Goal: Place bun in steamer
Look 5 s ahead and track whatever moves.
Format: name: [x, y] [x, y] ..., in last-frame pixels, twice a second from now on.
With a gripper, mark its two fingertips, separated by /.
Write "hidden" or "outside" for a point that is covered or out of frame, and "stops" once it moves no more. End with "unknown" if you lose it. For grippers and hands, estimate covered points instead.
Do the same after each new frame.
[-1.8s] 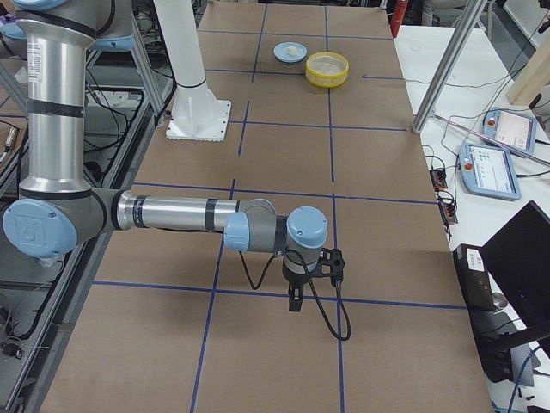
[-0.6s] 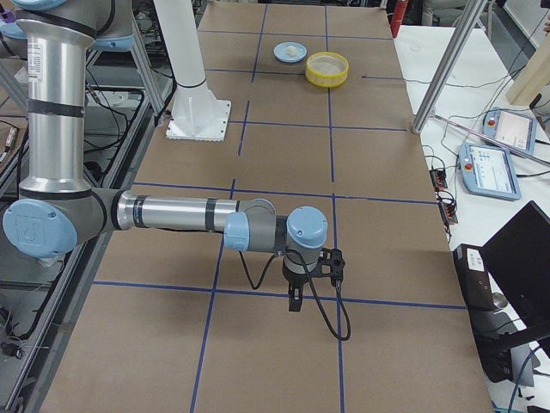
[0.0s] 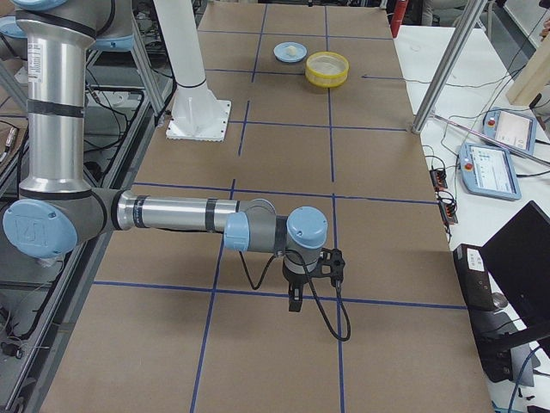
white bun: [292, 51] [292, 51] [292, 51] [292, 51] [292, 51] [292, 51] [292, 51] [292, 51] [292, 51] [294, 43] [297, 30]
right gripper: outside outside [291, 39]/[292, 34] [289, 46]/[290, 42] [288, 52]/[289, 47] [288, 54]/[289, 49] [288, 56]/[289, 51] [288, 55]/[289, 51] [289, 54]/[289, 50] [291, 46]/[292, 42] [294, 33]/[295, 29]

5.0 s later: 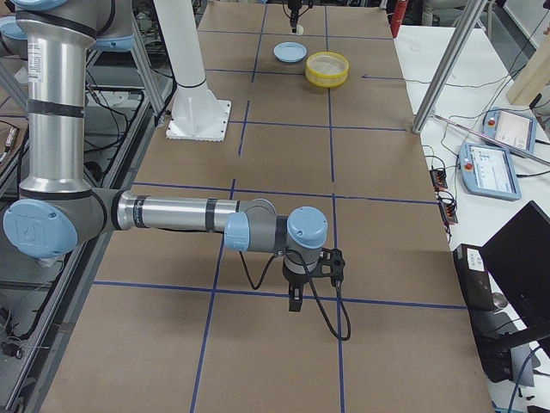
white bun: [297, 29] [316, 34] [328, 41] [325, 52] [323, 62] [322, 67] stops
right gripper: [294, 33]/[295, 28] [312, 38]/[313, 34] [323, 45]/[324, 40] [321, 55]/[322, 50] [319, 65]/[321, 61] [321, 59]/[322, 55] [326, 41]/[327, 37] outside outside outside outside

